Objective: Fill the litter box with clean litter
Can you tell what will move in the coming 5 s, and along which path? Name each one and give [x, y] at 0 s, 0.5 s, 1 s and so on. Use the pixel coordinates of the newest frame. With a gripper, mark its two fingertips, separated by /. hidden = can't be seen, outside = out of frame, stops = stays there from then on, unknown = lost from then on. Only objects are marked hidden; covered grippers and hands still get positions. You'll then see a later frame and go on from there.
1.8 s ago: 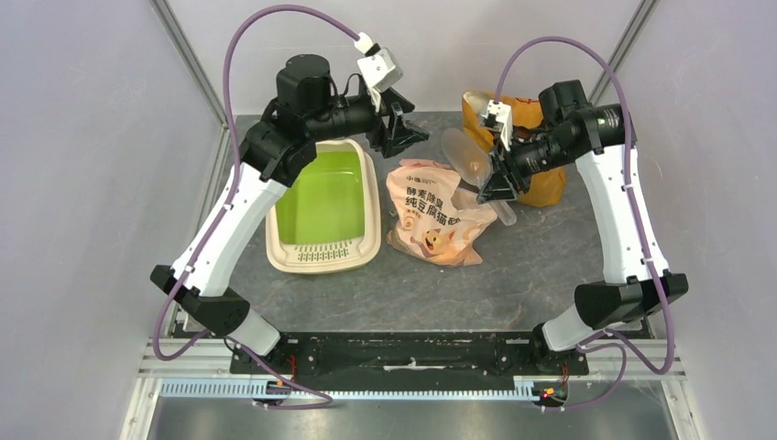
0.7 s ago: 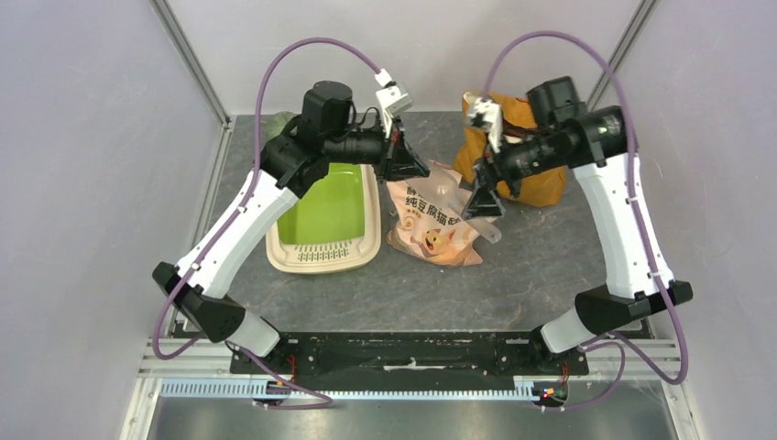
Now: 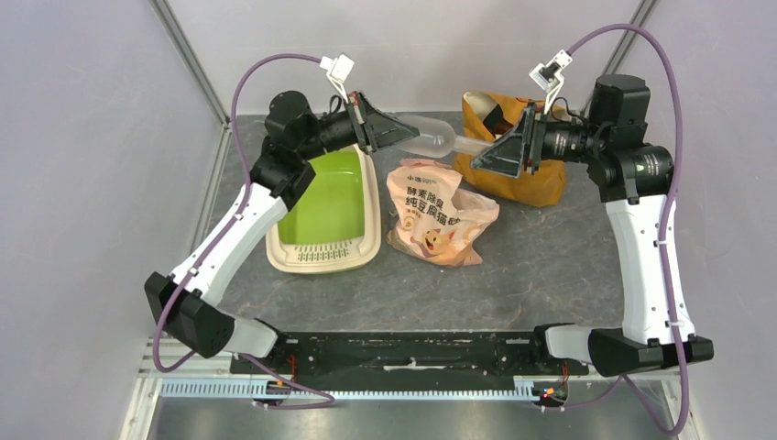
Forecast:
clear plastic scoop: [437, 137] [435, 133] [432, 129] [453, 123] [490, 129] [504, 171] [502, 189] [491, 210] [476, 228] [460, 232] [444, 236]
peach printed cat litter bag: [437, 216] [437, 216] [437, 216] [437, 216] [437, 216] [437, 217] [438, 226] [437, 232] stops
robot's left gripper: [418, 130]/[418, 130] [414, 123]/[414, 123] [414, 123]/[414, 123] [411, 127]/[415, 125] [394, 111]/[402, 138] [436, 160]/[429, 189] [430, 188]/[430, 188] [427, 207]/[427, 207] stops
robot's right gripper: [472, 161]/[479, 153] [477, 135]/[481, 134] [477, 130]/[479, 130] [481, 126]/[482, 127] [530, 129]/[533, 130] [541, 168]/[546, 168] [537, 180]/[542, 181] [520, 215]/[524, 217] [517, 216]/[522, 219] [492, 225]/[498, 227] [464, 228]/[468, 230]

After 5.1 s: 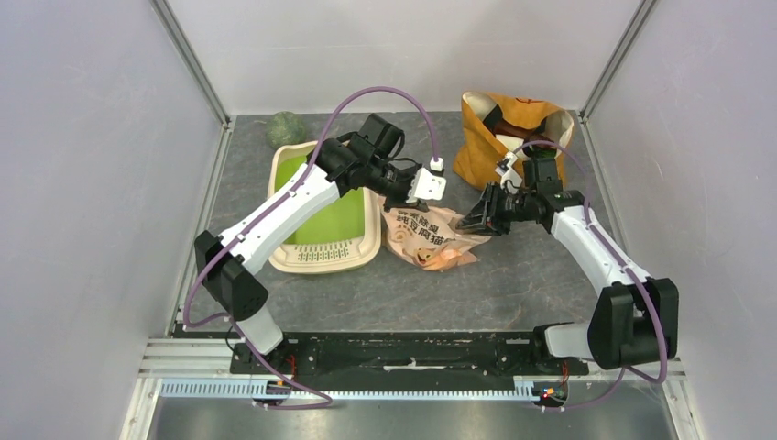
clear plastic scoop: [439, 237] [437, 229] [455, 221] [473, 215] [476, 214] [481, 213] [487, 212] [492, 206] [495, 200] stops
robot's left gripper: [429, 210]/[429, 210] [425, 206]/[425, 206] [423, 202]/[423, 202] [423, 202]/[423, 202] [423, 202]/[423, 202] [423, 202]/[423, 202] [422, 202]/[422, 202] [422, 201]/[422, 201] [422, 201]/[422, 201] [423, 194]/[421, 207] [422, 182]/[418, 215]
robot's right gripper: [459, 227]/[463, 230] [457, 210]/[459, 213] [490, 202]/[490, 206] [506, 208]/[505, 213] [511, 209]/[511, 213] [520, 210]/[519, 214] [525, 211]/[523, 216] [533, 206]/[531, 210] [540, 195]/[538, 200] [542, 192]/[540, 197] [541, 189]/[539, 193]

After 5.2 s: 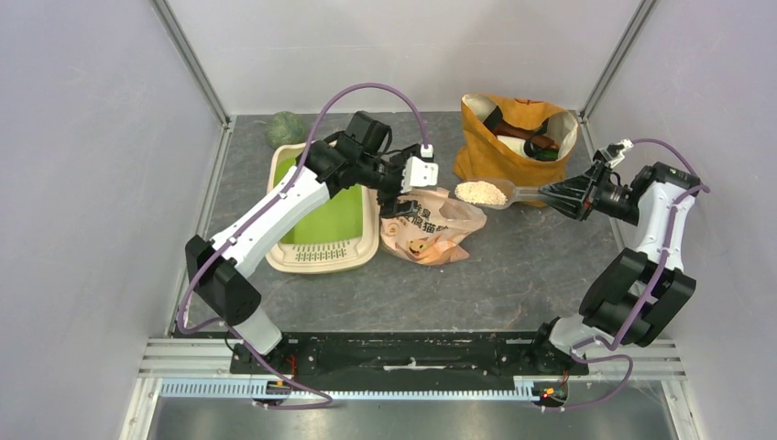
clear plastic scoop: [497, 193] [493, 193] [489, 193] [488, 189] [489, 181] [490, 169] [484, 159] [462, 149] [421, 138] [384, 132] [371, 161]
robot's left gripper: [421, 180]/[418, 214] [415, 170]/[415, 207] [407, 164]/[410, 201] [395, 163]/[400, 201] [393, 163]/[399, 201] [391, 164]/[397, 202] [385, 162]/[392, 201] [369, 163]/[379, 201] [343, 162]/[358, 200] [307, 152]/[332, 184] [299, 146]/[327, 177]
robot's right gripper: [540, 188]/[538, 192] [537, 188]/[535, 193] [533, 186]/[532, 191] [531, 181]/[529, 186] [535, 172]/[533, 178] [539, 162]/[536, 168] [535, 147]/[532, 155] [508, 133]/[507, 141] [460, 113]/[459, 120] [422, 119]/[421, 125] [398, 144]/[401, 148]

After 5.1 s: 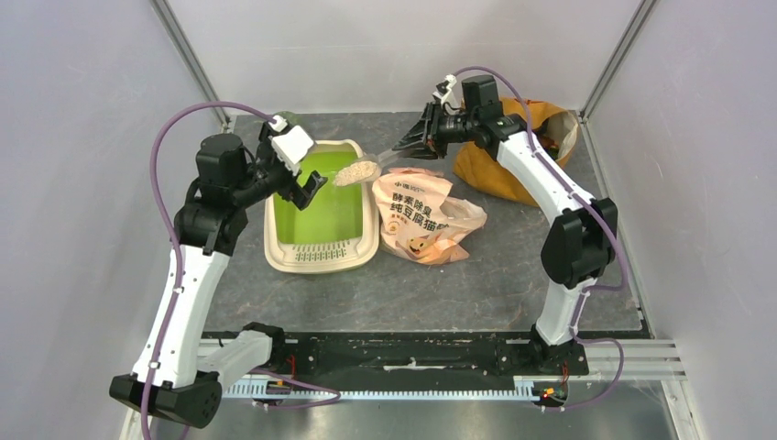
clear plastic scoop: [368, 168] [359, 178] [349, 183] [379, 139] [458, 142] [503, 191] [499, 203] [487, 205] [469, 215] [450, 224] [446, 220]
robot's left gripper: [299, 146]/[326, 177] [292, 145]/[321, 174] [280, 139]/[313, 166] [279, 140]/[313, 165] [318, 139]/[341, 171] [406, 149]/[408, 182] [418, 182]/[414, 203] [415, 190]/[410, 208] [415, 197]/[415, 199] stops
robot's right gripper: [395, 149]/[398, 153] [380, 158]/[385, 160] [358, 168]/[364, 166] [377, 137]/[382, 137] [527, 122]/[530, 125] [534, 189]/[537, 193] [523, 194]/[527, 198] [512, 185]/[516, 188] [484, 207]/[489, 209] [457, 212]/[462, 213] [448, 211]/[451, 214]

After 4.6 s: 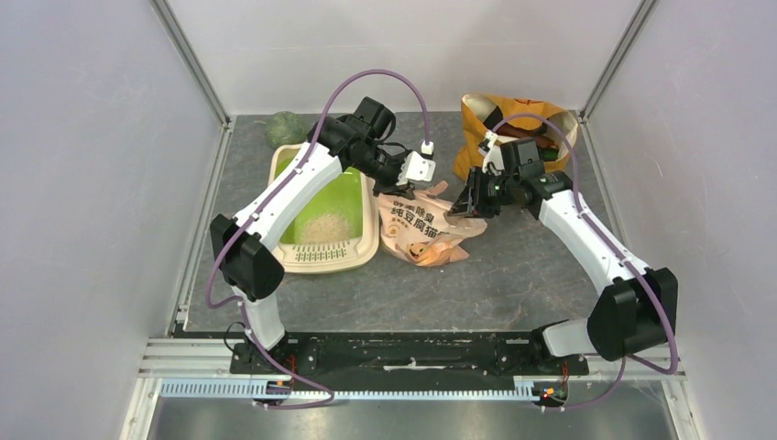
clear plastic scoop: [442, 226] [447, 218] [452, 210] [456, 203] [462, 202] [468, 201] [481, 201] [491, 194] [483, 170] [457, 142] [403, 158]
robot's left gripper: [415, 197]/[415, 198] [413, 196]/[412, 197] [412, 196]/[412, 197] [411, 196]/[410, 197] [410, 196]/[409, 197] [410, 196]/[409, 197] [410, 196]/[409, 197] [410, 196]/[409, 197] [407, 179]/[403, 200] [385, 147]/[384, 185] [305, 129]/[325, 163]
robot's right gripper: [451, 213]/[456, 214] [453, 206]/[455, 210] [479, 194]/[481, 198] [487, 191]/[486, 195] [486, 196]/[486, 201] [495, 197]/[495, 201] [517, 197]/[516, 201] [532, 197]/[530, 201] [542, 168]/[539, 174] [503, 137]/[501, 143] [437, 133]/[439, 138]

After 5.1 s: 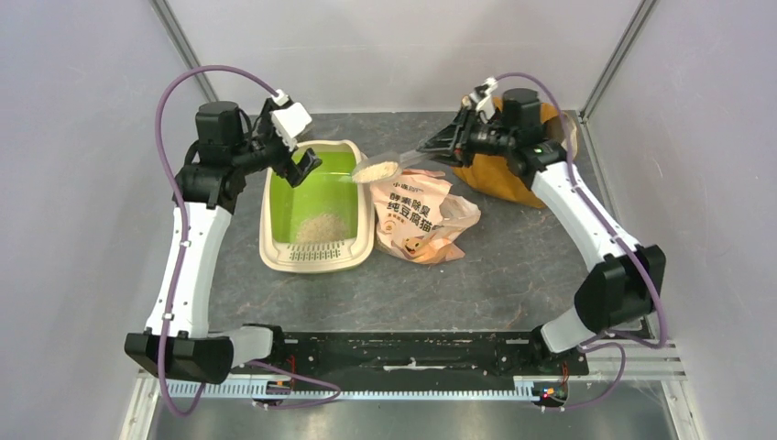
clear plastic scoop: [387, 167] [363, 181] [353, 188] [388, 141] [485, 140] [482, 174] [476, 210] [451, 223] [434, 230] [438, 223] [451, 216]
robot's left gripper: [298, 128]/[321, 159] [267, 118]/[300, 138] [263, 118]/[296, 136] [292, 117]/[316, 141] [400, 146]/[401, 179] [416, 186]/[413, 198] [408, 203]/[408, 203] stops
robot's right gripper: [420, 148]/[422, 152] [381, 159]/[386, 161] [360, 174]/[366, 171] [398, 130]/[404, 129] [521, 128]/[525, 131] [523, 174]/[527, 177] [495, 190]/[501, 193] [454, 211]/[461, 210] [444, 218]/[450, 218] [446, 214]/[449, 217] [470, 202]/[471, 206]

